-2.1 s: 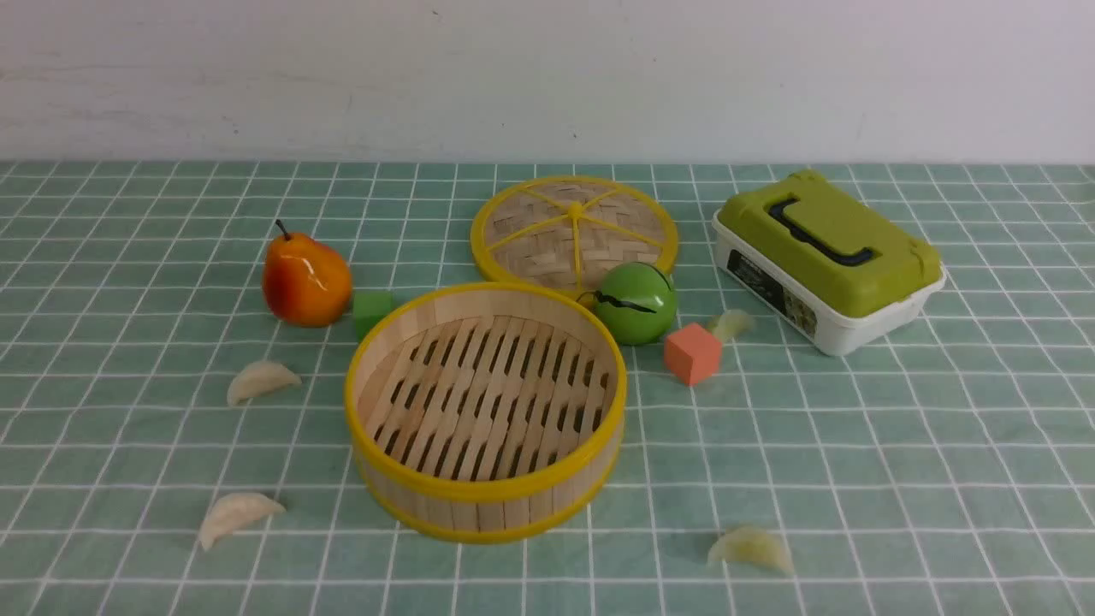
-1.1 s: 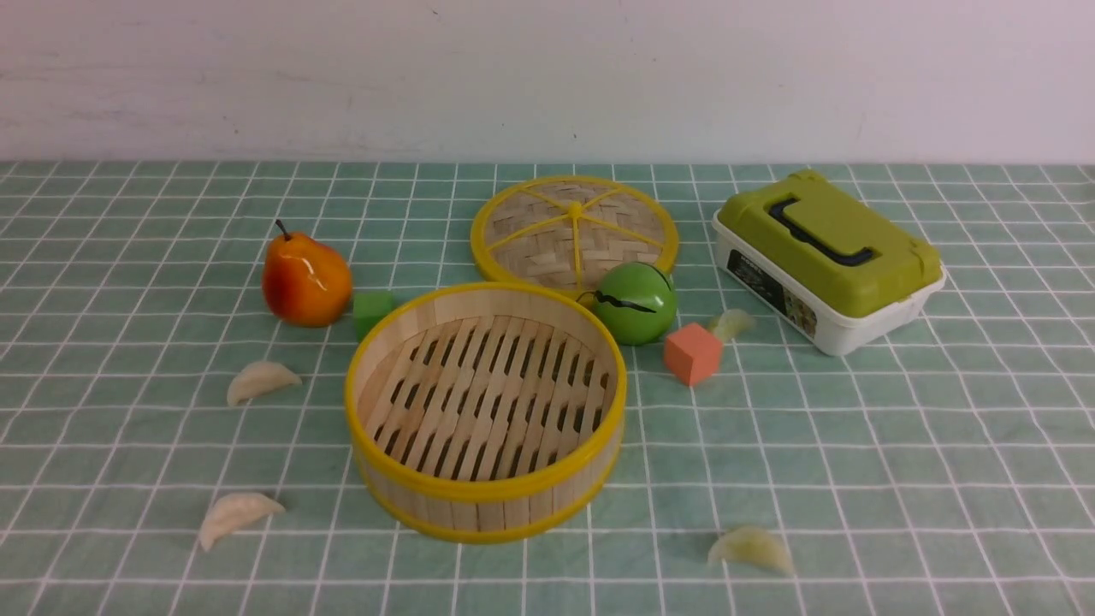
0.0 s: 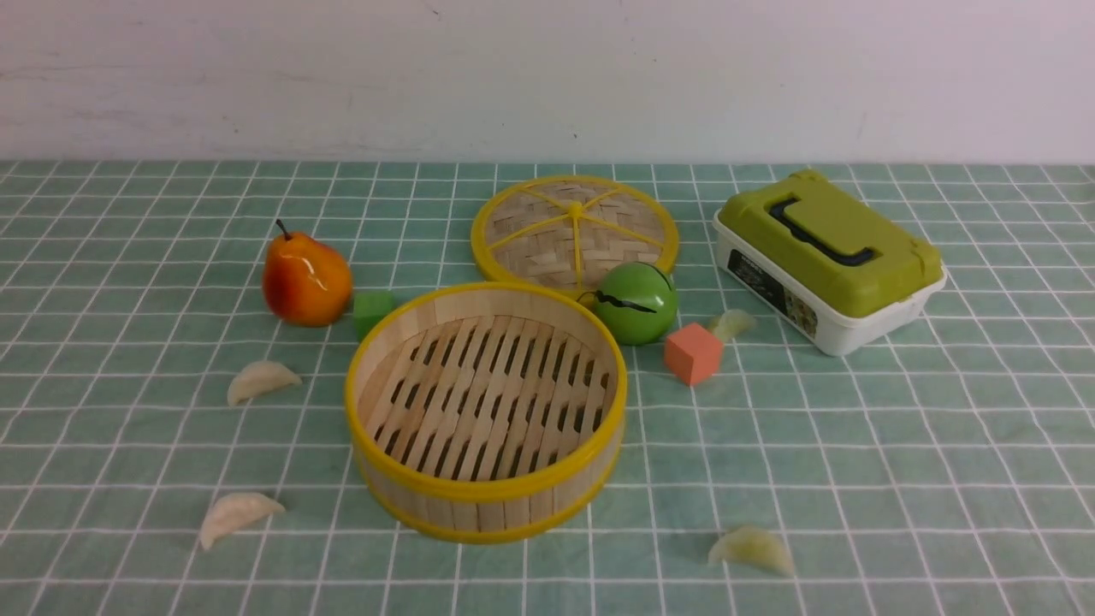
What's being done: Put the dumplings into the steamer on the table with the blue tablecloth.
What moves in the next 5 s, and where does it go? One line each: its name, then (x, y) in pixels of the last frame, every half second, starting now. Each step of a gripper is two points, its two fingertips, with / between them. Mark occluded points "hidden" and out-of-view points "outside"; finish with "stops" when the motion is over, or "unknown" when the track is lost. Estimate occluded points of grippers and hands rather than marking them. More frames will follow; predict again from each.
white dumpling: (262, 380) (262, 380) (262, 380) (262, 380) (262, 380) (262, 380) (267, 371) (303, 332) (441, 349) (471, 355) (473, 358)
robot's left gripper: outside outside (80, 434)/(80, 434) (246, 351)/(253, 351) (281, 328)/(326, 336) (257, 353)/(294, 373) (270, 387)/(285, 390) (274, 293)/(288, 292) (466, 336)/(479, 332) (432, 353)/(490, 340) (252, 384)/(289, 404)
robot's right gripper: outside outside outside (906, 542)/(907, 541) (846, 585)/(848, 583) (839, 569)/(842, 566) (833, 568)/(837, 565) (832, 566)/(837, 562) (830, 556)/(835, 551) (834, 552)/(841, 547) (835, 570)/(841, 564)

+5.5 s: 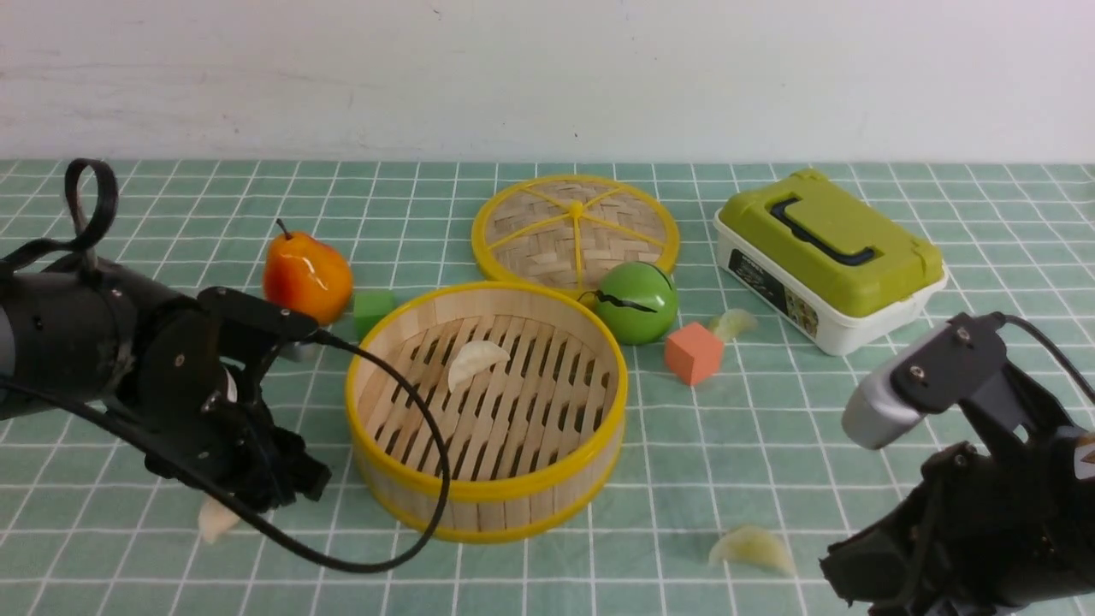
white dumpling: (238, 515) (240, 518) (284, 388) (526, 350) (532, 388) (534, 385) (534, 385) (534, 385) (534, 385) hidden hidden
pale green dumpling: (751, 549) (751, 549) (751, 549) (751, 549) (751, 549) (751, 549) (751, 549) (739, 551) (626, 395) (447, 435) (445, 435)
robot's left gripper: (240, 473)/(291, 492) (236, 495)/(285, 510) (280, 390)/(309, 390) (530, 346)/(554, 351) (523, 377)/(563, 391) (479, 190)/(502, 196) (202, 447)/(202, 447) outside (165, 587)/(165, 587) (172, 595)/(172, 595) (173, 595)/(173, 595)
robot's right gripper: (831, 576)/(839, 568) (827, 570)/(836, 562) (823, 564)/(834, 555) (820, 557)/(832, 546) (820, 559)/(833, 547) (802, 600)/(822, 582) (756, 547)/(789, 510) (740, 566)/(755, 546) (564, 378)/(589, 372) (438, 436)/(465, 437) (418, 403)/(477, 410)

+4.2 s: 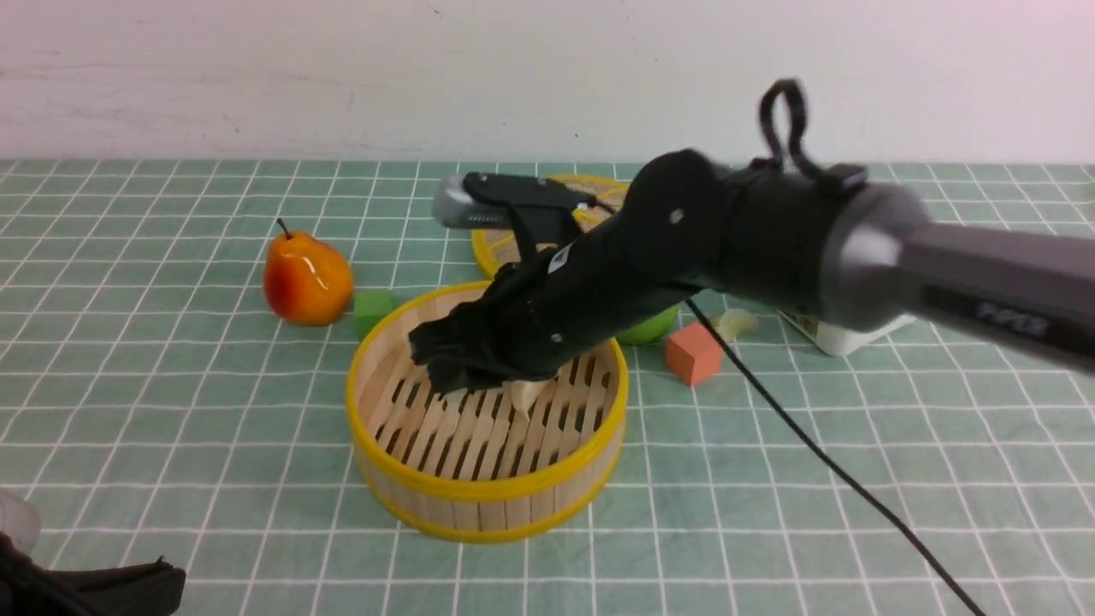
pale green dumpling: (731, 327) hidden hidden (731, 327) hidden hidden (727, 349) (729, 350) (734, 351) (739, 352) (623, 328)
robot's right gripper: (441, 368)/(468, 365) (433, 434)/(466, 437) (490, 293)/(550, 295) (699, 325)/(754, 335) (705, 310)/(750, 325) (720, 316)/(733, 319) (745, 274)/(747, 274) (723, 336)/(756, 337) (742, 327)/(742, 327) (743, 327)/(744, 327) (728, 247)/(729, 247)

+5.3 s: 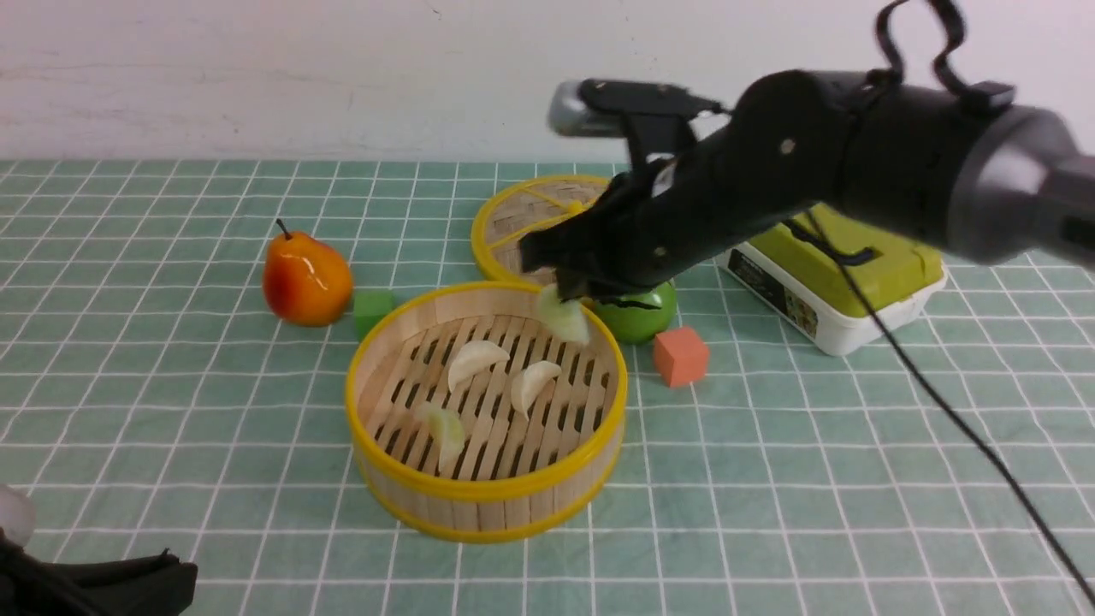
pale green dumpling: (561, 315) (508, 421) (502, 429) stops
robot's left gripper: (172, 579)/(182, 584) (170, 578)/(184, 585) (173, 578)/(187, 585) (70, 554)/(70, 554) (71, 558)/(71, 558) (71, 559)/(71, 559) (71, 562)/(71, 562) (72, 565)/(72, 565) (71, 564)/(72, 565) (34, 586)/(37, 588) outside
robot's right gripper: (577, 274)/(577, 274) (500, 398)/(502, 398) (495, 362)/(534, 361) (1047, 30)/(1047, 30) outside outside outside outside stops

